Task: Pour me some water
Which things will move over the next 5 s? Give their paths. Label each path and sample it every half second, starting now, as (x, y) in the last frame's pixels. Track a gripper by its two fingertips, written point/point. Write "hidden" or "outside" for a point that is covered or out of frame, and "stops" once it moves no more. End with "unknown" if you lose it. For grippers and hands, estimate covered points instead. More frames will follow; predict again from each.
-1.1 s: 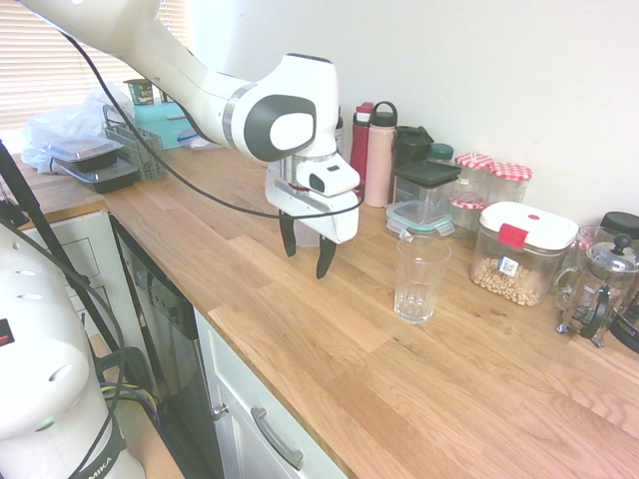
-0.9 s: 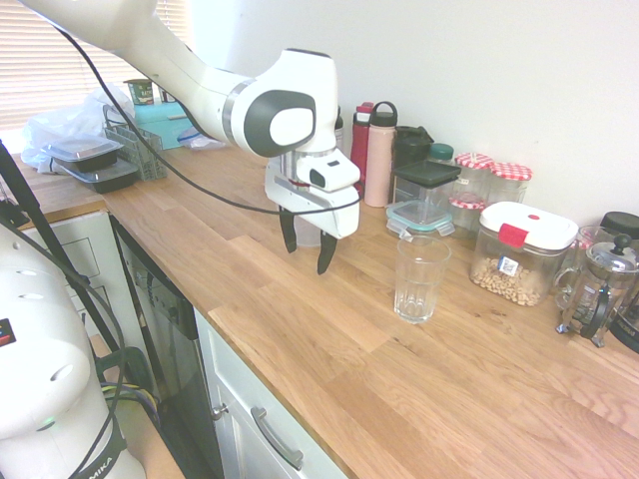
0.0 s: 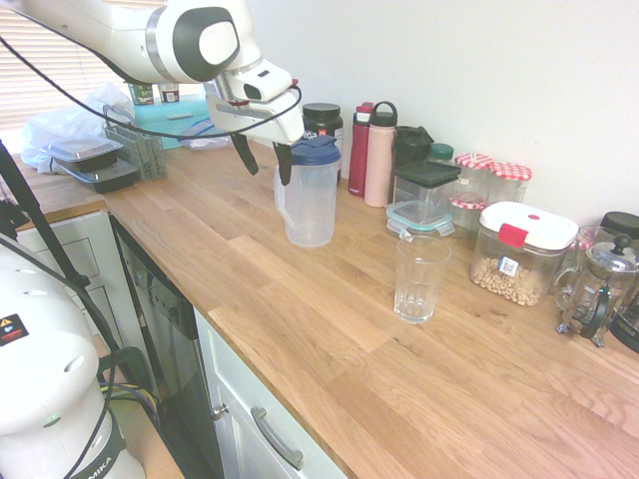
clear plastic pitcher with blue lid: (310, 192) (310, 192) (311, 192) (312, 192) (311, 190) (295, 180) (280, 170) (342, 217) (404, 265) (457, 297) (472, 269)
gripper: (285, 178)/(255, 170) (299, 191)/(270, 182) (298, 193)/(277, 187) (296, 190)/(287, 187) (295, 188)/(293, 188) (275, 159)/(272, 158) (264, 163)/(260, 163) (308, 226)/(302, 225) (388, 249)/(381, 249) (468, 255)/(461, 255) (475, 202)/(468, 202)

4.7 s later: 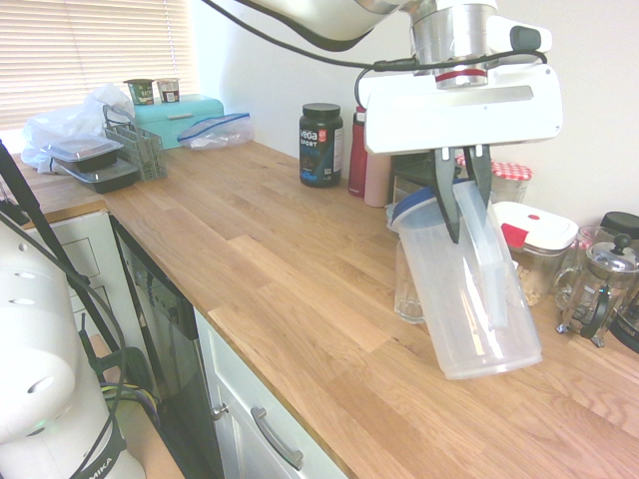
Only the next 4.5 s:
clear plastic pitcher with blue lid: (465, 281) (478, 261) (483, 267) (487, 271) (416, 282) (355, 238) (319, 179) (304, 184) (299, 188) (304, 188)
gripper: (470, 228)/(464, 228) (477, 198)/(470, 199) (480, 199)/(474, 200) (484, 208)/(478, 209) (447, 222)/(440, 222) (324, 207)/(318, 206) (306, 155)/(302, 154) (271, 165)/(268, 164) (278, 184)/(276, 183) (285, 184)/(282, 183)

